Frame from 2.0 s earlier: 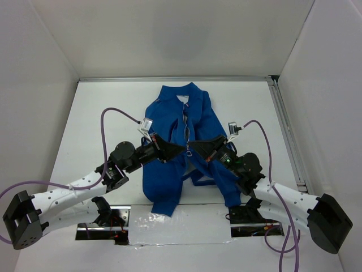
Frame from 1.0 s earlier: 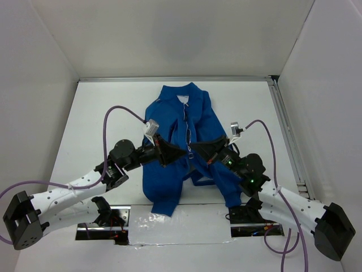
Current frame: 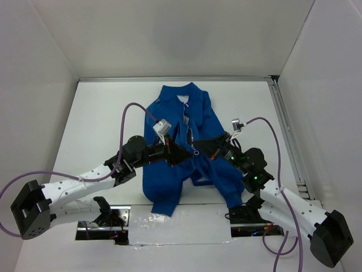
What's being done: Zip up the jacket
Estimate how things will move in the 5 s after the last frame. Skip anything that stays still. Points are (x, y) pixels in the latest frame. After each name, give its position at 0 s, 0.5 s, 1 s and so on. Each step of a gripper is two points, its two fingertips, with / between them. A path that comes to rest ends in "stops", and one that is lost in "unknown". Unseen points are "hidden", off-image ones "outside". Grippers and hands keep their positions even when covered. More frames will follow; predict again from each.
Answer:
robot's left gripper: (192, 155)/(193, 156) (182, 162)/(190, 171) (185, 155)/(194, 162) (186, 148)/(191, 152) (189, 153)/(190, 155) (190, 154)/(190, 154) (196, 156)/(196, 156) (199, 158)/(199, 158) (201, 159)/(201, 159) (202, 163)/(202, 163) (201, 155)/(201, 155)
robot's right gripper: (194, 139)/(194, 139) (203, 140)/(203, 140) (198, 146)/(198, 146) (195, 147)/(195, 147) (193, 145)/(193, 145) (192, 145)/(192, 145) (195, 143)/(195, 143) (198, 144)/(198, 144) (199, 145)/(199, 145) (199, 148)/(199, 148) (198, 142)/(198, 142)

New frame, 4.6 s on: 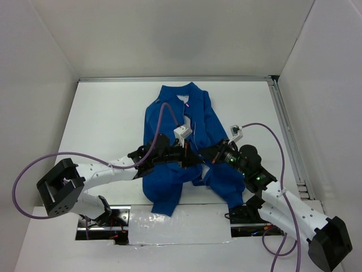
robot's left gripper: (202, 163)/(202, 163) (201, 156)/(201, 156) (193, 155)/(193, 155) (191, 156)/(191, 156) (191, 158)/(191, 158) (191, 160)/(191, 160) (191, 158)/(191, 158) (191, 157)/(191, 157) (192, 159)/(192, 159) stops
robot's right gripper: (199, 148)/(199, 148) (196, 142)/(198, 141) (194, 139)/(206, 137) (194, 155)/(202, 151) (188, 166)/(197, 160) (185, 164)/(193, 157) (187, 165)/(192, 161) (190, 164)/(190, 164) (190, 162)/(190, 162) (187, 155)/(187, 155) (187, 152)/(187, 152)

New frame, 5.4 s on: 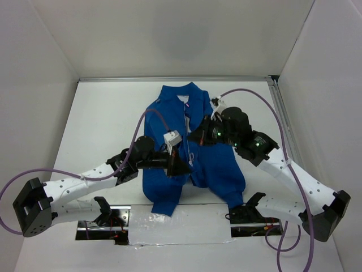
robot's left gripper: (191, 170)/(191, 170) (189, 172)/(189, 172) (191, 165)/(191, 165) (193, 162)/(193, 162) (191, 160)/(191, 160) (186, 160)/(192, 168) (191, 146)/(198, 154) (193, 152)/(198, 159) (191, 160)/(193, 168) (193, 156)/(194, 165) (195, 159)/(195, 162)
robot's right gripper: (187, 137)/(187, 137) (188, 138)/(192, 138) (191, 163)/(197, 160) (190, 163)/(197, 161) (191, 157)/(191, 157) (198, 160)/(198, 160) (197, 165)/(197, 165) stops

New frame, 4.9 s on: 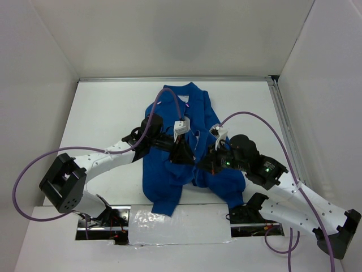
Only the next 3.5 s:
robot's left gripper: (195, 157)/(195, 163) (195, 156)/(195, 156) (194, 128)/(195, 128) (188, 106)/(188, 106) (169, 104)/(169, 104) (108, 77)/(123, 71) (119, 125)/(133, 119) (125, 125)/(138, 124)
robot's right gripper: (196, 164)/(196, 164) (197, 163)/(197, 163) (198, 163)/(198, 163) (203, 155)/(203, 155) (204, 149)/(204, 149) (203, 139)/(221, 141) (232, 132)/(248, 144) (229, 126)/(246, 139)

